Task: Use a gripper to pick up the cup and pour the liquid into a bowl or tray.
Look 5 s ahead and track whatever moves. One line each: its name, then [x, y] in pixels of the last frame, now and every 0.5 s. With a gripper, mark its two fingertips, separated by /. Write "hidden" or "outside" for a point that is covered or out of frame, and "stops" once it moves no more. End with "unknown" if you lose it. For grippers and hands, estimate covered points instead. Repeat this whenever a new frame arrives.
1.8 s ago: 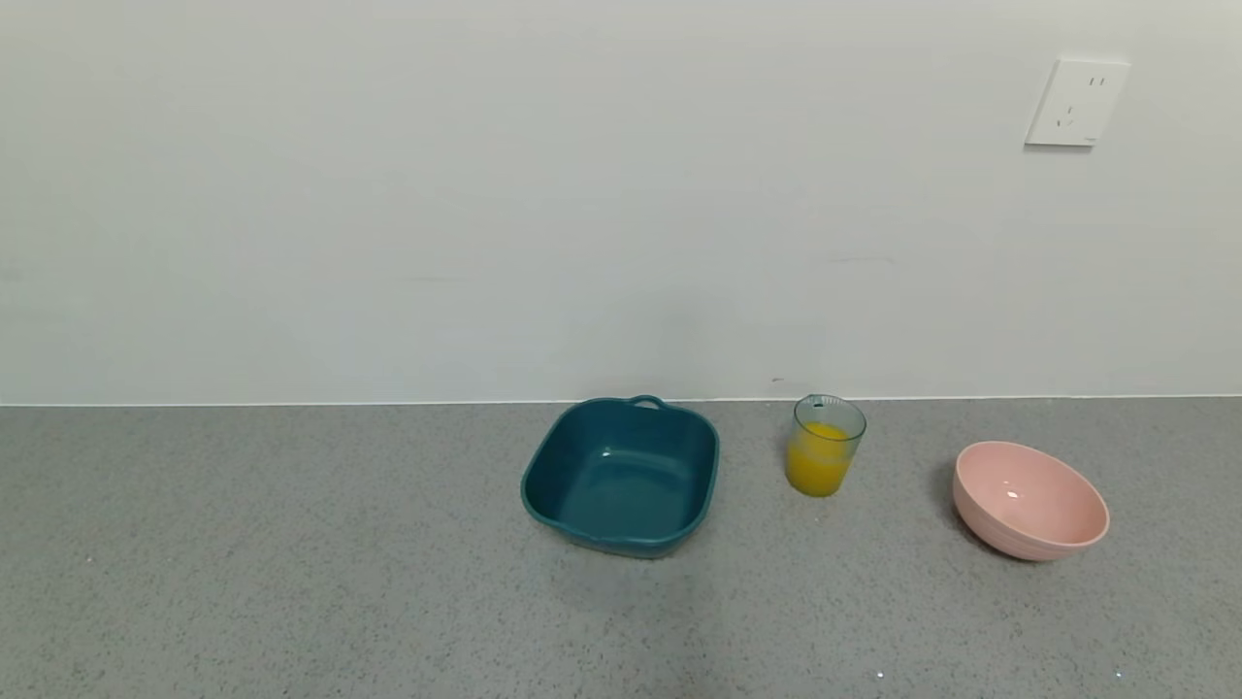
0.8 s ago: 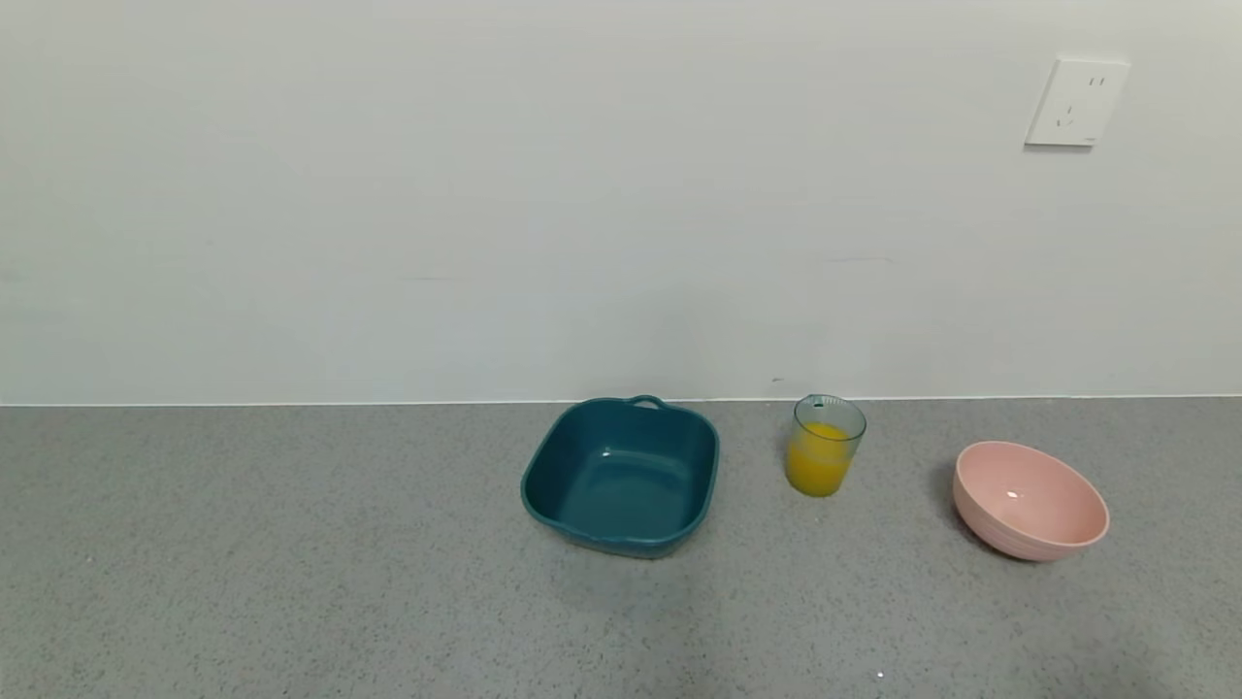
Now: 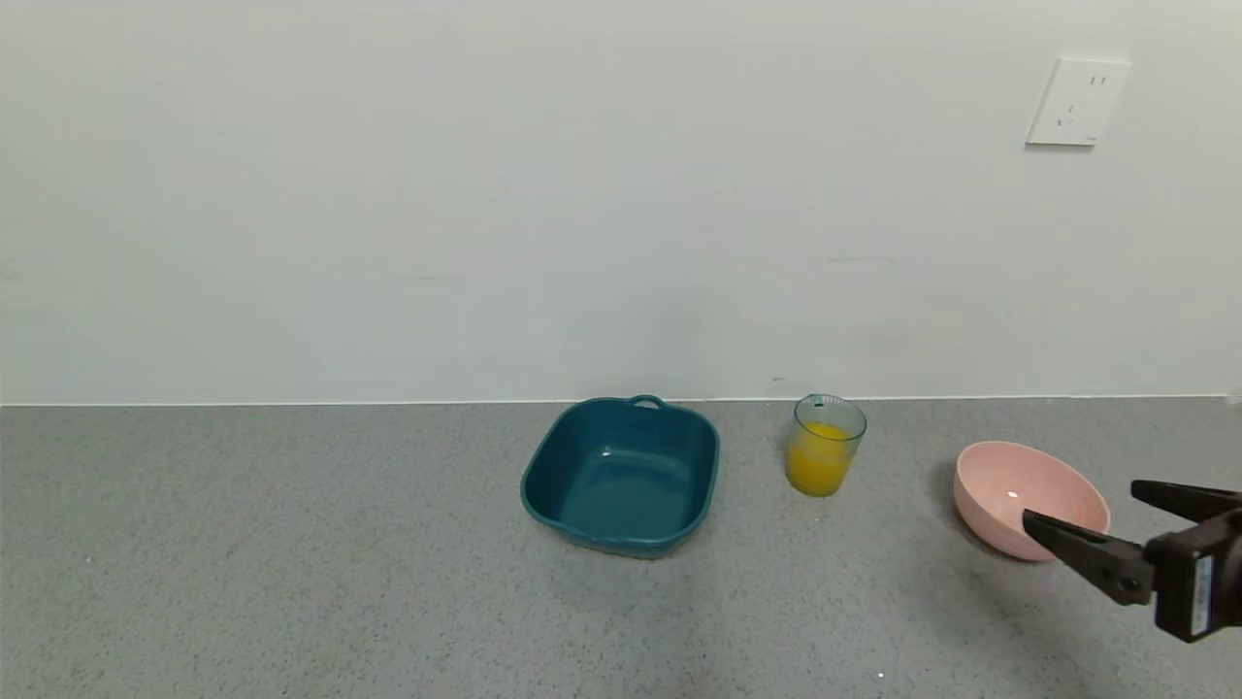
robot's right gripper: [1025, 522]/[1130, 492] [899, 513]/[994, 493] [836, 515]/[920, 502] [809, 507]/[886, 496] [788, 482]/[861, 473] [787, 466]/[859, 458] [787, 456]/[858, 451] [784, 447]/[853, 445] [782, 441]/[849, 440] stops

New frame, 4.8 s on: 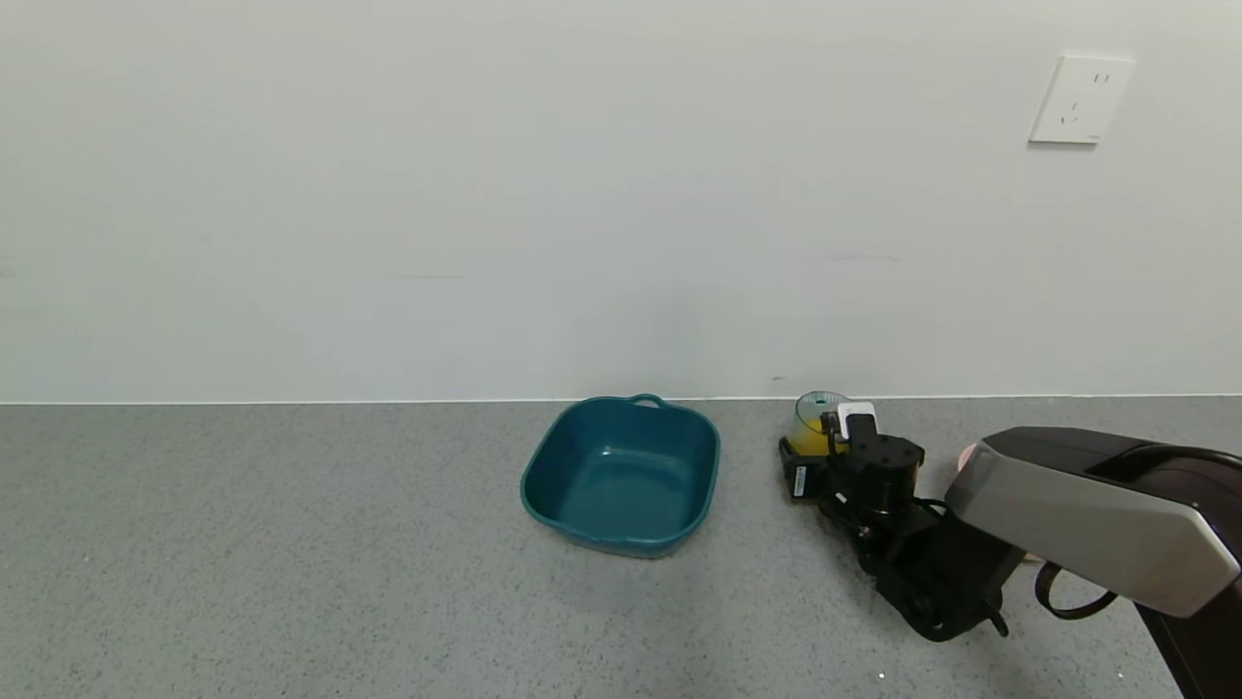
translucent blue cup: [823, 441] [823, 441] [824, 436] [832, 417] [864, 371] [929, 338] [1028, 336] [1129, 336] [1169, 362] [1198, 387] [1188, 404]
robot's right gripper: [790, 442]/[844, 441] [790, 442]/[844, 441] [792, 441]/[845, 439] [798, 419]/[854, 418] [824, 377]/[885, 377] [881, 343]/[947, 343] [967, 337]/[1037, 337] [1068, 343]/[1143, 346] [1128, 372]/[1206, 372] [1141, 398]/[1220, 392] [1127, 424]/[1202, 410]

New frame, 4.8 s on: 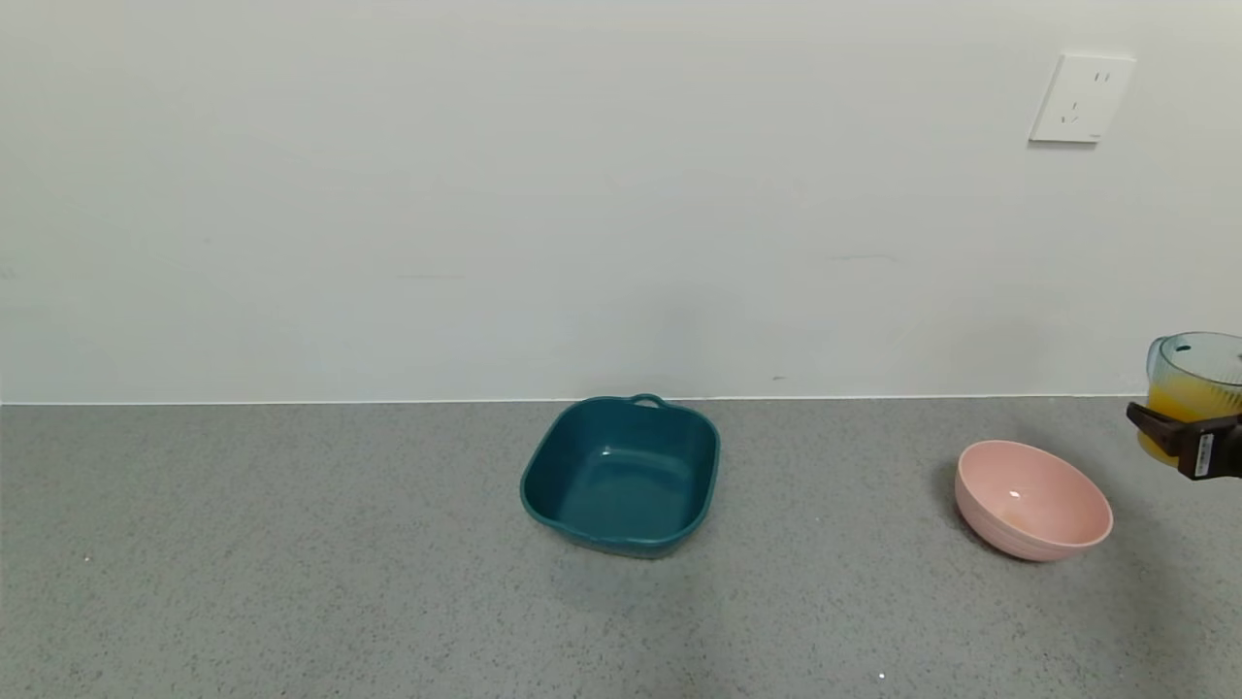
translucent blue cup: [1193, 398] [1181, 413] [1175, 416] [1169, 417] [1160, 417] [1146, 424] [1131, 432] stops
robot's right gripper: [1137, 413]/[1215, 402] [1126, 432]/[1200, 412] [1125, 441]/[1198, 414] [1122, 445]/[1193, 414] [1114, 444]/[1183, 409] [1111, 452]/[1174, 410] [1106, 462]/[1161, 412] [1112, 464]/[1159, 408] [1119, 462]/[1162, 405] [1124, 464]/[1162, 404] [1132, 465]/[1162, 404]

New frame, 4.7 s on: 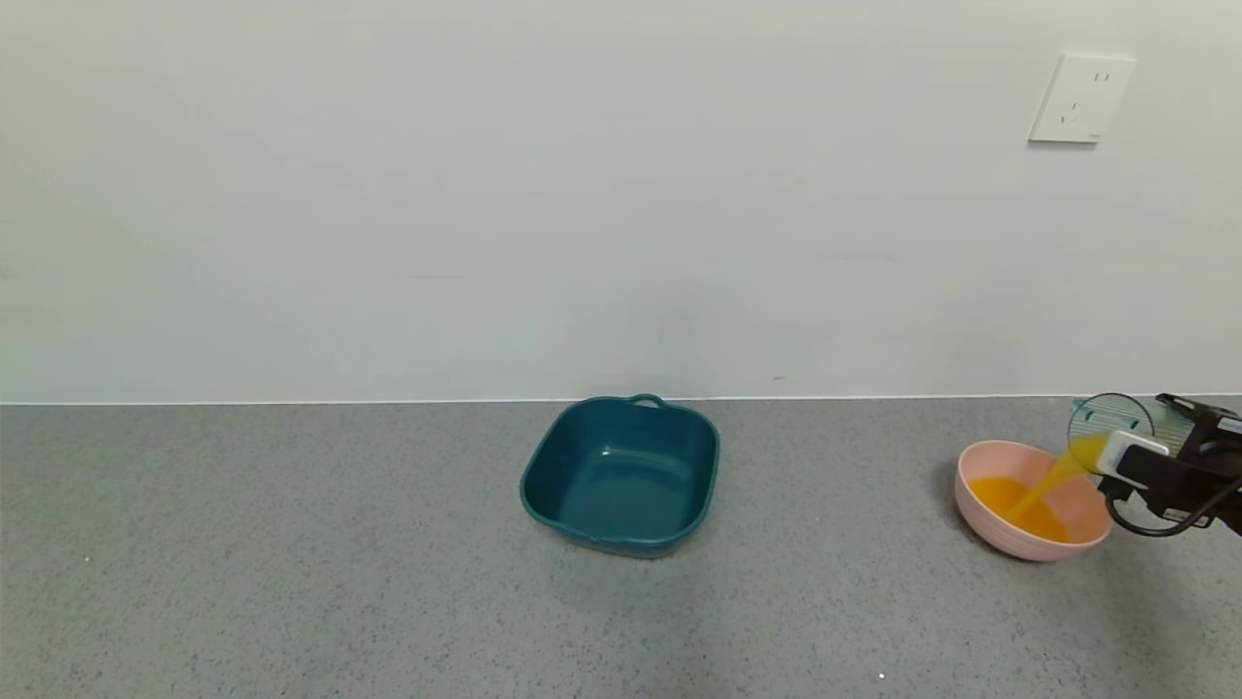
translucent blue cup: [1127, 439] [1131, 439] [1135, 440] [1139, 441] [1129, 437] [1129, 440] [1139, 449] [1151, 442] [1144, 409] [1104, 385] [1025, 370]
robot's right gripper: [1128, 465]/[1163, 405] [1135, 465]/[1161, 403] [1153, 461]/[1167, 397] [1168, 455]/[1173, 390] [1160, 450]/[1164, 385] [1158, 450]/[1161, 385] [1160, 470]/[1172, 403] [1161, 472]/[1210, 409] [1131, 443]/[1216, 403] [1081, 396]/[1174, 381] [996, 366]/[1084, 363]

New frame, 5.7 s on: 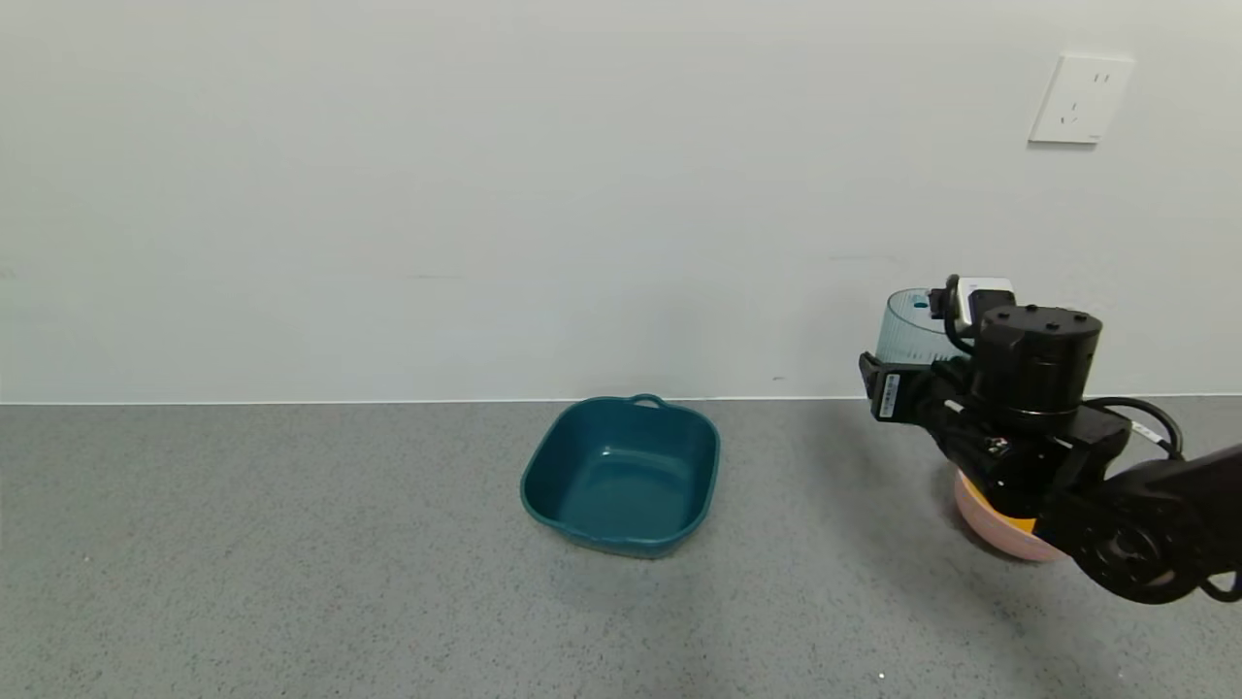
translucent blue cup: [920, 349] [869, 381] [832, 406] [816, 422] [814, 426] [813, 427] [813, 428] stops
robot's right gripper: [871, 360]/[945, 364] [824, 393]/[889, 396] [800, 416]/[859, 419] [789, 428]/[846, 431] [789, 425]/[845, 430] [785, 428]/[841, 432] [783, 427]/[838, 431] [782, 432]/[837, 436] [780, 435]/[840, 438] [779, 433]/[846, 437] [790, 434]/[865, 432]

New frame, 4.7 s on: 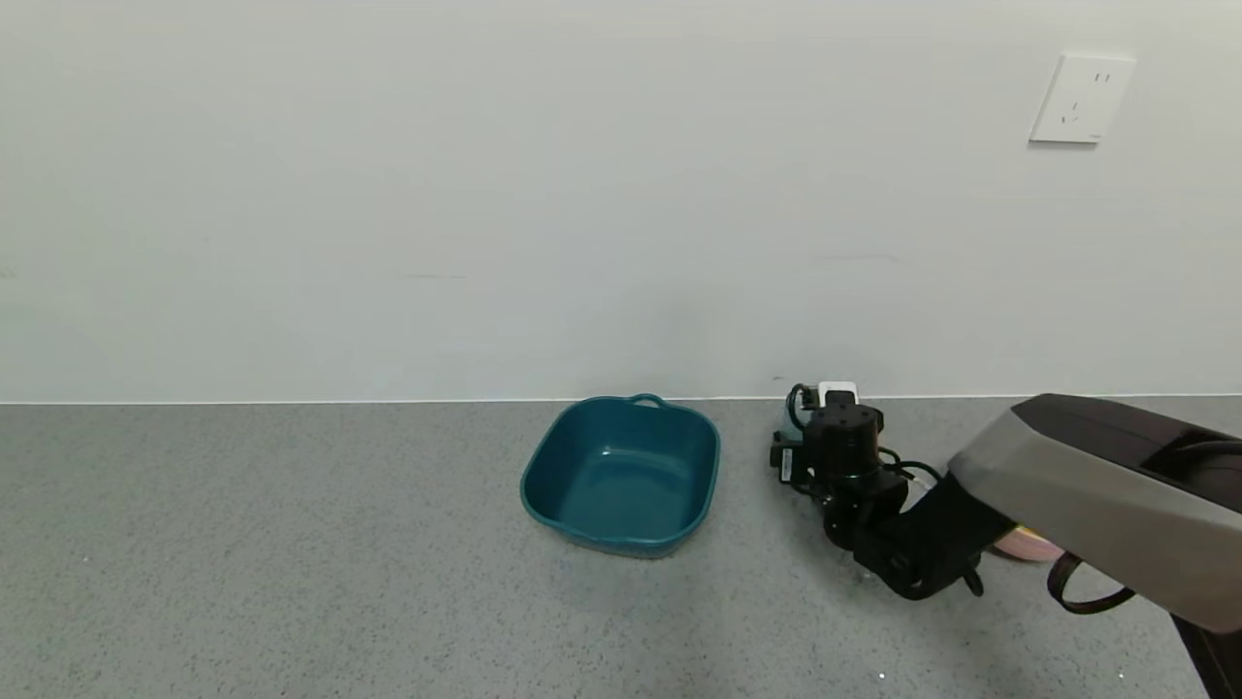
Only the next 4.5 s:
robot's right gripper: [782, 435]/[851, 437] [798, 429]/[876, 424] [846, 420]/[945, 405] [1008, 448]/[1130, 420] outside outside outside outside outside/[1187, 590] outside

